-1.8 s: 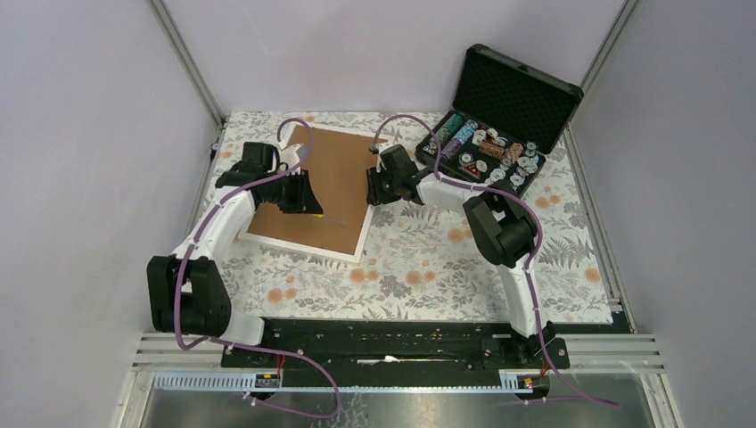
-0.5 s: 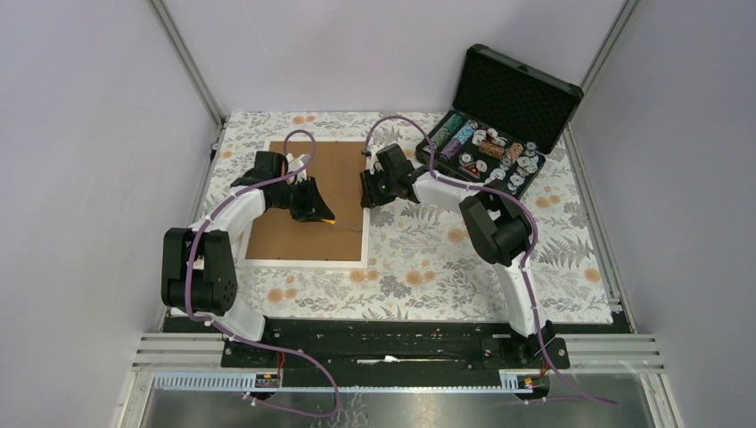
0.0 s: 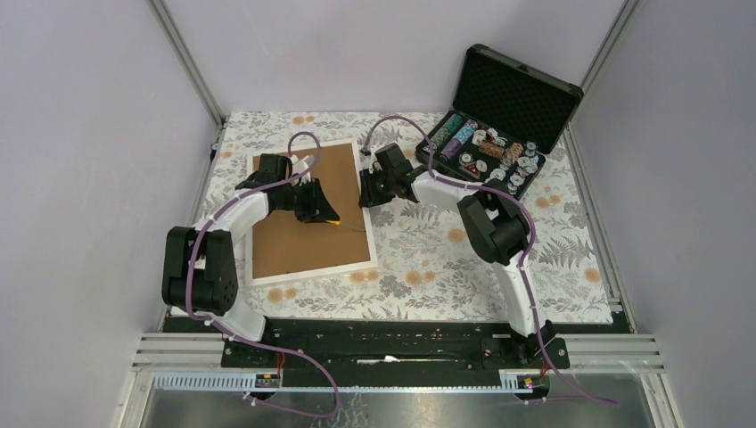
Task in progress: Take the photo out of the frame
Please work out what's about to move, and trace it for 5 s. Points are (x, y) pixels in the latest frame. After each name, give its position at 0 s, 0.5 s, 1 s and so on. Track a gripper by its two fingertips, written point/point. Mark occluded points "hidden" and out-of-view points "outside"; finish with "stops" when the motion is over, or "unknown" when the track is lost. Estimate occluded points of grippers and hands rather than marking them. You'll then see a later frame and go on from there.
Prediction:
white picture frame with brown backing: (307, 210) (307, 210) (308, 214) (308, 218) (308, 219) (308, 219) (307, 219) (307, 221) stops
orange-handled screwdriver: (339, 225) (344, 226) (352, 224) (360, 222) (332, 204) (307, 191) (305, 194) (307, 200) (310, 207) stops
robot's left gripper: (337, 219)/(340, 218) (342, 222)/(345, 221) (353, 220)/(356, 219) (360, 218)/(364, 216) (323, 192)/(327, 190) (307, 189)/(310, 188) (302, 192)/(306, 191) (301, 194)/(304, 193) (313, 217)/(315, 217) (310, 212)/(313, 211) (301, 207)/(303, 206)
robot's right gripper: (361, 206)/(367, 204) (361, 206)/(367, 205) (361, 205)/(367, 205) (361, 204)/(367, 203) (366, 209)/(387, 206) (372, 243)/(391, 234) (379, 235)/(380, 234) (385, 207)/(386, 206) (363, 204)/(363, 204) (368, 215)/(376, 200) (390, 218)/(406, 217)

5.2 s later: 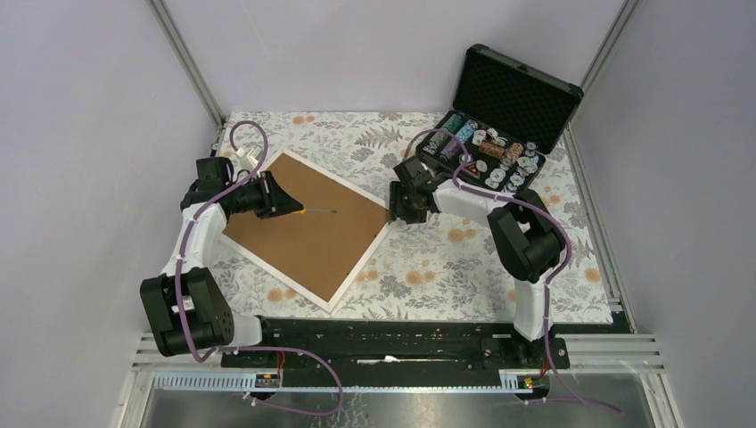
orange-handled screwdriver: (307, 212) (313, 215) (321, 221) (322, 215) (324, 214) (329, 217) (333, 216) (336, 213) (339, 210) (342, 207) (346, 208)
robot's left gripper: (300, 206)/(302, 206) (300, 208)/(302, 207) (315, 216)/(317, 216) (317, 209)/(319, 208) (314, 206)/(316, 205) (322, 213)/(324, 212) (332, 204)/(334, 204) (335, 203)/(337, 202) (335, 204)/(336, 203) (336, 205)/(337, 204) (348, 199)/(350, 199)
robot's right gripper: (390, 220)/(407, 221) (388, 214)/(395, 215) (392, 193)/(392, 193) (387, 207)/(404, 204) (367, 207)/(385, 205) (375, 202)/(380, 201) stops

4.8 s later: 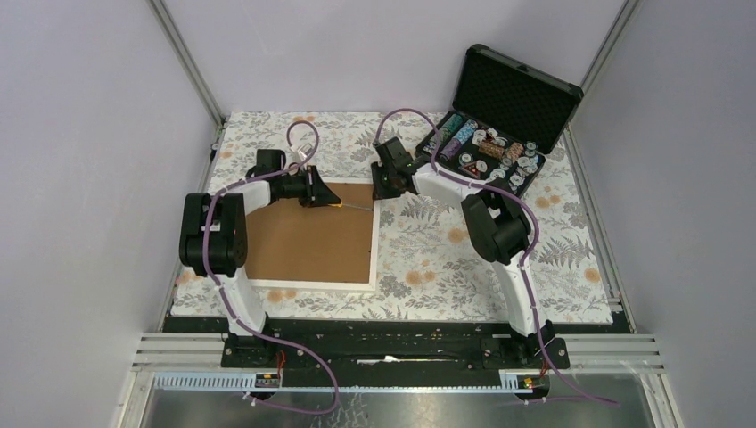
robot's left gripper: (341, 201)/(342, 200) (347, 204)/(349, 203) (339, 208)/(340, 207) (336, 204)/(337, 202) (341, 203)/(343, 201) (346, 200)/(348, 199) (356, 199)/(359, 198) (345, 205)/(348, 204) stops
robot's right gripper: (375, 199)/(380, 198) (378, 196)/(383, 196) (377, 196)/(382, 195) (375, 195)/(380, 195) (375, 195)/(380, 195) (376, 194)/(381, 194) (378, 193)/(383, 192) (380, 208)/(401, 205) (388, 228)/(399, 225) (387, 227)/(393, 226) (386, 227)/(392, 225)

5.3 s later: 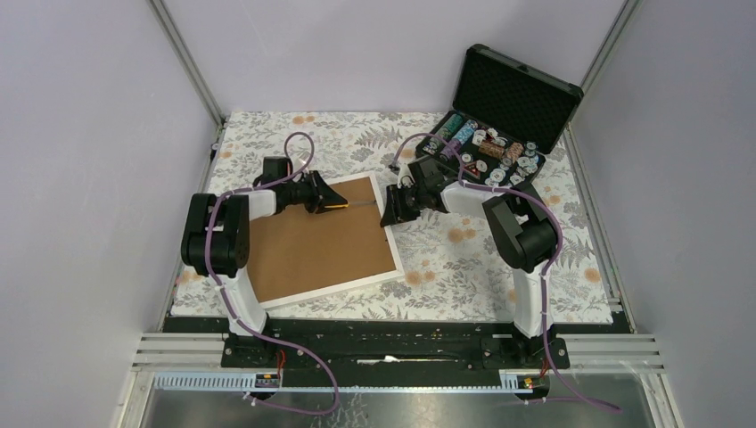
white picture frame with brown backing: (314, 236) (314, 236) (314, 236) (315, 233) (316, 224) (317, 220) (322, 220) (325, 221) (325, 221) (332, 222) (334, 223)
orange-handled screwdriver: (348, 205) (342, 205) (343, 205) (349, 204) (356, 200) (362, 196) (366, 198) (369, 200) (370, 200) (376, 195) (379, 192)
robot's left gripper: (344, 203)/(346, 201) (336, 204)/(338, 202) (344, 204)/(345, 203) (344, 204)/(346, 202) (355, 197)/(356, 195) (362, 193)/(364, 191) (368, 197)/(371, 196) (368, 198)/(370, 196) (369, 197)/(372, 195) (376, 192)/(379, 191) (380, 189)/(383, 188)
robot's right gripper: (382, 225)/(388, 224) (382, 224)/(388, 224) (382, 224)/(388, 224) (382, 225)/(388, 224) (384, 222)/(390, 221) (386, 220)/(393, 219) (389, 218)/(401, 215) (398, 193)/(410, 193) (398, 192)/(400, 192) (402, 184)/(402, 184) (403, 183)/(403, 183)

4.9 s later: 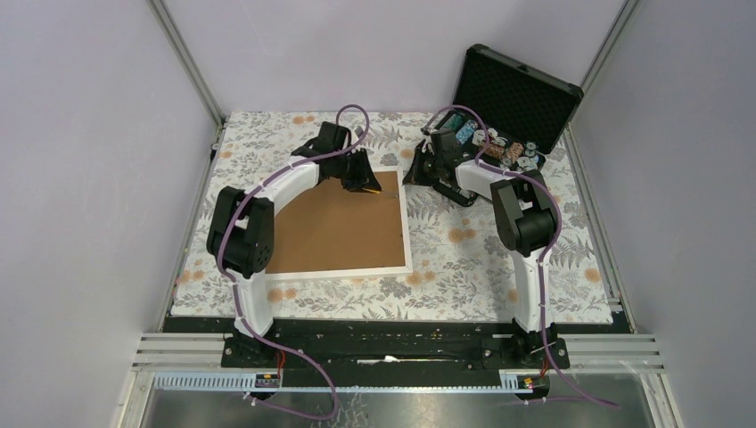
white picture frame with brown backing: (333, 222) (336, 223) (337, 223) (336, 224) (333, 226) (331, 226) (324, 223) (314, 219) stops
orange-handled screwdriver: (378, 193) (383, 189) (386, 186) (385, 187) (373, 195) (353, 203) (347, 203) (345, 217) (349, 232) stops
robot's left gripper: (379, 189)/(382, 188) (385, 186)/(389, 185) (389, 185)/(393, 185) (391, 183)/(394, 183) (361, 174)/(365, 173) (346, 197)/(348, 196) (340, 197)/(342, 196) (340, 213)/(342, 212) (345, 228)/(347, 227) stops
robot's right gripper: (403, 183)/(403, 183) (403, 181)/(403, 181) (403, 181)/(403, 181) (403, 181)/(403, 181) (393, 188)/(406, 187) (409, 241)/(421, 240) (400, 254)/(407, 254) (385, 248)/(391, 249) stops

